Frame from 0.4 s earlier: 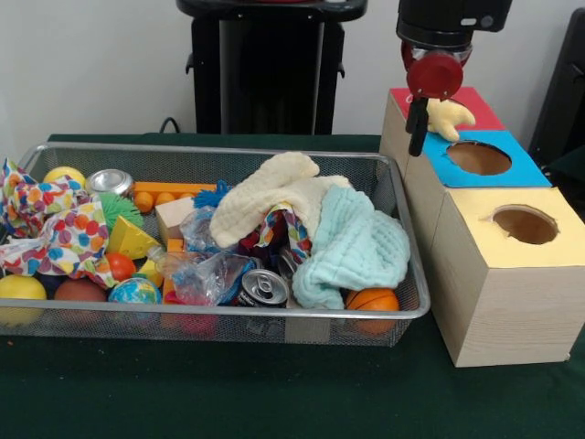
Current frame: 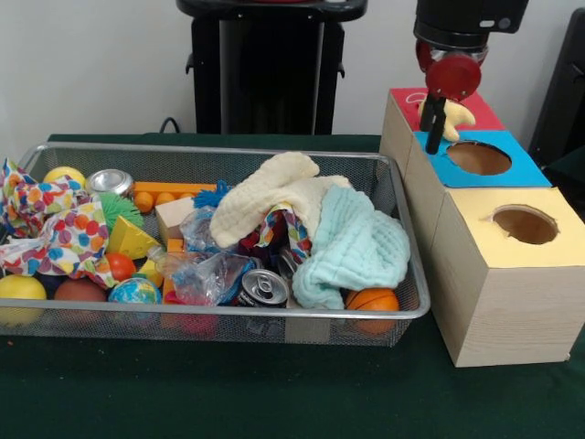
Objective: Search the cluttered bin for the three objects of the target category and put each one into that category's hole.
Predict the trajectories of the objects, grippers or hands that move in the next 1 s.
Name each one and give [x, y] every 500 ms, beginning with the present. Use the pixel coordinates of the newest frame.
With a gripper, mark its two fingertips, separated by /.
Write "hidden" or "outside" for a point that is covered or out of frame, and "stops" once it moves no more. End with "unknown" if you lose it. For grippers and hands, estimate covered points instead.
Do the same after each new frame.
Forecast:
gripper: [431, 145]/[424, 128] [467, 138]/[457, 122] [462, 140]/[452, 124]

